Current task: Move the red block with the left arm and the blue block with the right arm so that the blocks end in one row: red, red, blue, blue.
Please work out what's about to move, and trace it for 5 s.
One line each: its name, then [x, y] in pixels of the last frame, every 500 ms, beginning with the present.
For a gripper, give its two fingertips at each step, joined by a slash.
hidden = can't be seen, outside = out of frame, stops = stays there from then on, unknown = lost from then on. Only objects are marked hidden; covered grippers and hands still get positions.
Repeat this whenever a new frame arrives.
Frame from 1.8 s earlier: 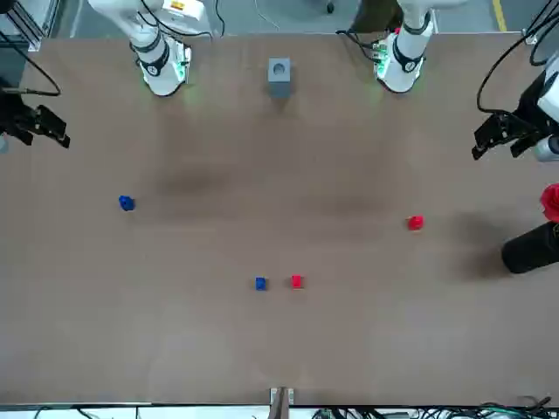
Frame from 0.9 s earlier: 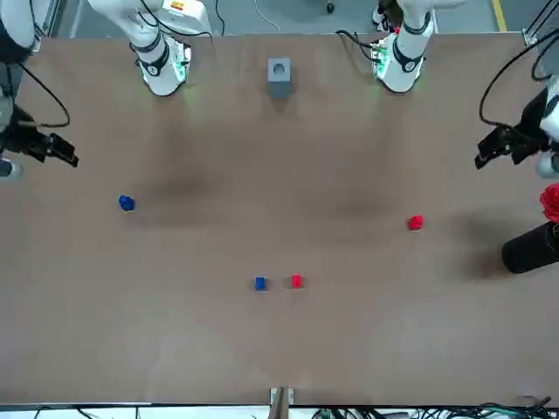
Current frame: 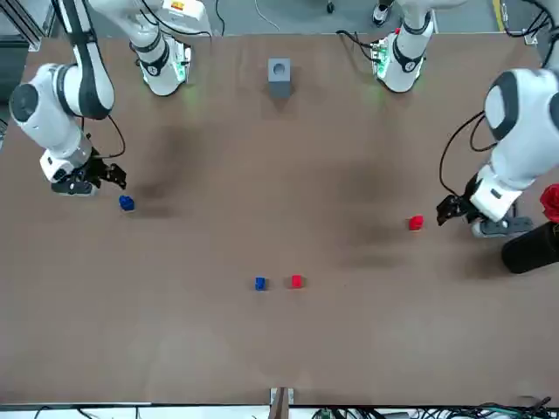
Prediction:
blue block: [127, 203] [127, 203] [127, 203] [127, 203] [127, 203] [127, 205] [128, 208] [128, 210] [139, 219] [149, 228] [162, 237]
red block: [416, 223] [416, 223] hidden hidden [416, 223] [414, 228] [412, 234] [411, 239] [397, 252] [383, 265] [370, 278]
left gripper: [124, 189]/[99, 187] [128, 196]/[108, 194] [129, 198]/[112, 198] [130, 200]/[115, 200] [130, 201]/[117, 201] [130, 203]/[119, 204] [130, 204]/[120, 207] [130, 206]/[121, 209] [141, 215]/[132, 218] [152, 223]/[142, 227] [164, 232]/[156, 237]
right gripper: [439, 224]/[469, 222] [417, 230]/[439, 227] [410, 230]/[431, 227] [407, 228]/[425, 227] [409, 224]/[423, 223] [409, 227]/[422, 227] [408, 232]/[420, 232] [407, 237]/[419, 237] [393, 250]/[405, 251] [379, 263]/[391, 264] [364, 276]/[377, 278]

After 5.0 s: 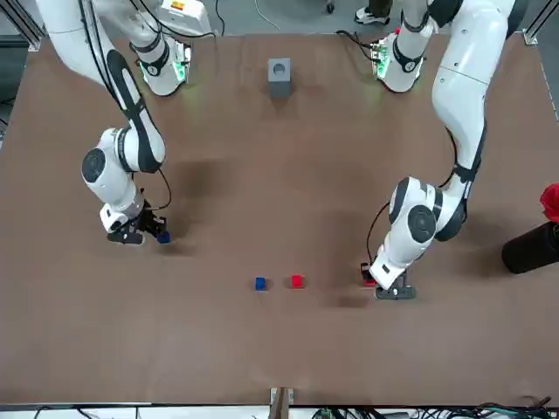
blue block: [162, 237] [177, 244] [186, 251] [195, 258] [204, 263] [213, 267] [222, 271] [226, 273] stops
red block: [370, 278] [352, 282] hidden hidden hidden hidden hidden hidden [335, 282] stops
left gripper: [164, 232]/[156, 237] [179, 240]/[171, 244] [189, 247]/[181, 252] [199, 254]/[190, 260] [209, 260]/[200, 266] [218, 266]/[210, 272] [228, 271]/[219, 277] [233, 273]/[224, 279] [236, 274]/[226, 280] stops
right gripper: [364, 276]/[377, 278] [346, 278]/[359, 280] [335, 279]/[348, 282] [330, 281]/[343, 283] [328, 281]/[341, 284] [328, 281]/[341, 283] [328, 281]/[341, 283] [324, 280]/[342, 282] [327, 277]/[351, 280] [390, 250]/[422, 252] [461, 206]/[499, 204]

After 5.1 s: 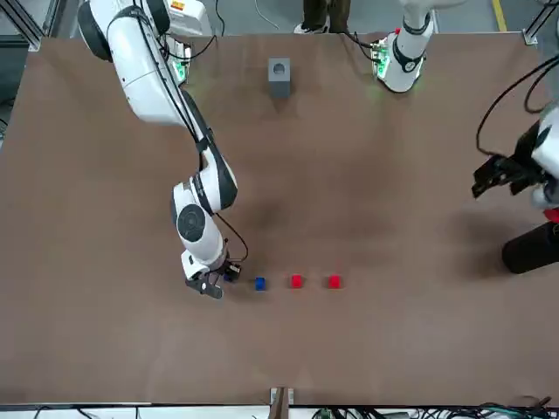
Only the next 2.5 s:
left gripper: [238, 276]/[223, 277] [240, 279]/[219, 277] [216, 282]/[194, 276] [137, 216]/[107, 208] [86, 171]/[50, 164] [54, 138]/[15, 135]
right gripper: [475, 196]/[514, 194] [489, 163]/[529, 162] [496, 164]/[537, 161] [497, 167]/[538, 165] stops

